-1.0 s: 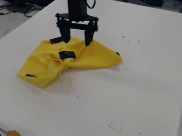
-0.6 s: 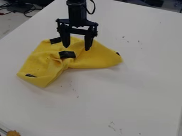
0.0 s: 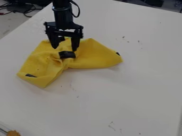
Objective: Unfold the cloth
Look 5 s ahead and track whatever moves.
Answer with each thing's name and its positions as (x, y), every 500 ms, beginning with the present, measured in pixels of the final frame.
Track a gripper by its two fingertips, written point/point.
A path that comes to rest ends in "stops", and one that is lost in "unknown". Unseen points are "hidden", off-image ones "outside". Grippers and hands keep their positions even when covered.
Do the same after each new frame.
black robot gripper: (55, 49)/(74, 51) (52, 54)/(70, 55) (57, 59)/(64, 61) (60, 58)/(64, 59) (60, 49)/(64, 50) (59, 45)/(67, 46) (56, 48)/(70, 50) (55, 50)/(72, 53) (59, 53)/(69, 55) (60, 53)/(65, 54) (64, 59)/(68, 60)

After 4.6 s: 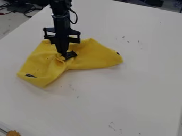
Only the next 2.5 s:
yellow cloth with black tape: (65, 59) (65, 61) (64, 64) (66, 68) (69, 74) (69, 79)
black robot gripper: (60, 53)/(64, 54) (65, 61)/(69, 61) (70, 68)/(75, 69) (73, 81)/(78, 81) (75, 98)/(81, 96) (72, 111)/(79, 109)

